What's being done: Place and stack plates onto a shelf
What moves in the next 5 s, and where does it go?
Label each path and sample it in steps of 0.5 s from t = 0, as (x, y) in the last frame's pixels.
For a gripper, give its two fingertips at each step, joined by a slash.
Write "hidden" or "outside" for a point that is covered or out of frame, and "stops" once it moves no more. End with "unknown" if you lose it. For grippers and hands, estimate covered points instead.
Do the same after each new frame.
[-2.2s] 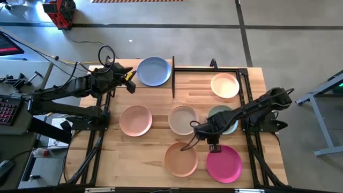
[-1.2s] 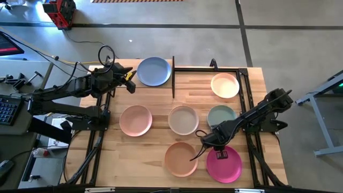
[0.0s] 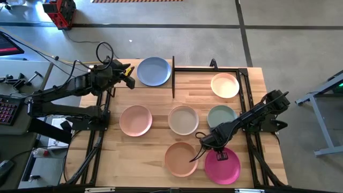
magenta plate: (222, 166) (213, 152) (204, 139) (194, 122) (183, 89) (181, 65) (180, 64) (181, 63) (182, 64) (181, 66) (178, 70)
robot's left gripper: (131, 64)/(134, 66) (131, 64)/(134, 66) (131, 63)/(134, 65) (131, 63)/(135, 65) (132, 64)/(135, 66) (141, 70)/(144, 71) (153, 69)/(155, 69) (158, 68)/(160, 69) (162, 67)/(165, 68) stops
robot's right gripper: (216, 149)/(216, 149) (218, 146)/(218, 146) (214, 130)/(214, 130) (203, 112)/(203, 112) (197, 83)/(197, 83) (194, 64)/(194, 64) (194, 61)/(194, 61) (197, 62)/(197, 62) (197, 63)/(197, 63) (196, 65)/(196, 65) (193, 68)/(193, 68)

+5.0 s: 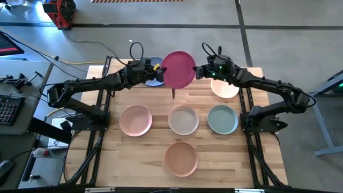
magenta plate: (178, 70) (178, 70) (175, 68) (166, 64) (154, 60) (153, 64) (153, 67) (154, 69) (154, 70) stops
robot's left gripper: (164, 67)/(166, 68) (164, 67)/(165, 68) (165, 67)/(165, 68) (152, 58)/(152, 58) (137, 58)/(138, 58) (139, 65)/(139, 65) (140, 66)/(141, 66) (141, 67)/(141, 66) (142, 68)/(143, 68) (141, 67)/(144, 66) (139, 65)/(142, 65)

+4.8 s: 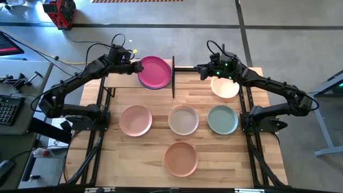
robot's left gripper: (140, 68)/(143, 68) (137, 64)/(141, 64) (135, 71)/(138, 70) (138, 70)/(142, 70) (141, 71)/(144, 71) (135, 75)/(138, 76) (127, 96)/(131, 98) (124, 107)/(128, 108) (122, 110)/(126, 112) (122, 113)/(126, 114) (123, 114)/(126, 115)
robot's right gripper: (194, 67)/(197, 66) (194, 68)/(197, 66) (194, 68)/(197, 66) (194, 68)/(197, 66) (194, 68)/(197, 66) (195, 70)/(197, 68) (195, 74)/(197, 73) (194, 77)/(197, 75) stops

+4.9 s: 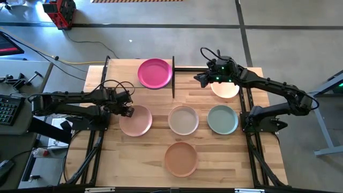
light pink plate: (136, 121) (136, 121) (138, 121) (142, 117) (148, 94) (151, 78) (151, 69) (152, 61) (153, 65) (154, 69) (154, 69)
robot's left gripper: (123, 113)/(127, 115) (122, 114)/(125, 115) (125, 114)/(125, 114) (128, 109)/(128, 109) (133, 89)/(133, 89) (135, 64)/(135, 64) (135, 59)/(135, 59) (134, 54)/(134, 54) (138, 62)/(138, 62) (138, 65)/(138, 65) (137, 65)/(137, 65)

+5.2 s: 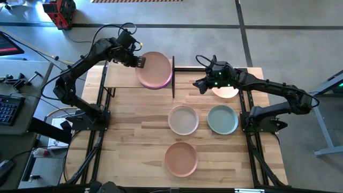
beige plate: (183, 120) (183, 120) (183, 120) (183, 120) (183, 120) (183, 120) (183, 120) (181, 120) (175, 119) (170, 118) (167, 117)
robot's left gripper: (137, 65)/(137, 65) (137, 65)/(138, 65) (138, 67)/(140, 67) (137, 84)/(138, 85) (136, 100)/(137, 101) (139, 109)/(140, 110) (146, 112)/(147, 114) (147, 114)/(148, 116) (147, 112)/(148, 113) (147, 111)/(148, 113) (149, 110)/(151, 112)
robot's right gripper: (193, 84)/(195, 82) (193, 84)/(196, 82) (193, 86)/(195, 84) (194, 101)/(198, 99) (192, 115)/(196, 113) (194, 116)/(199, 115) (196, 118)/(199, 117) (197, 118)/(197, 118) (191, 117)/(191, 117) (183, 109)/(183, 109) (178, 108)/(178, 108)

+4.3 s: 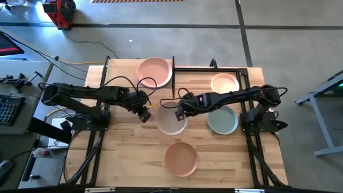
beige plate: (171, 118) (168, 117) (165, 116) (162, 115) (161, 116) (160, 116) (155, 115) (142, 101) (127, 72) (121, 63) (121, 66)
robot's left gripper: (147, 111)/(148, 113) (149, 111)/(150, 112) (149, 110)/(150, 112) (147, 108)/(149, 109) (148, 108)/(148, 108) (148, 108)/(148, 108) (142, 106)/(142, 106) (128, 94)/(128, 94) (110, 71)/(110, 71) (101, 64)/(101, 64) (106, 66)/(106, 66)
robot's right gripper: (185, 111)/(185, 111) (181, 108)/(181, 108) (179, 109)/(179, 109) (177, 108)/(177, 108) (176, 108)/(176, 108) (174, 109)/(175, 109) (169, 104)/(172, 102) (166, 79)/(168, 76) (171, 72)/(174, 68) (175, 72)/(178, 68) (178, 72)/(180, 68)

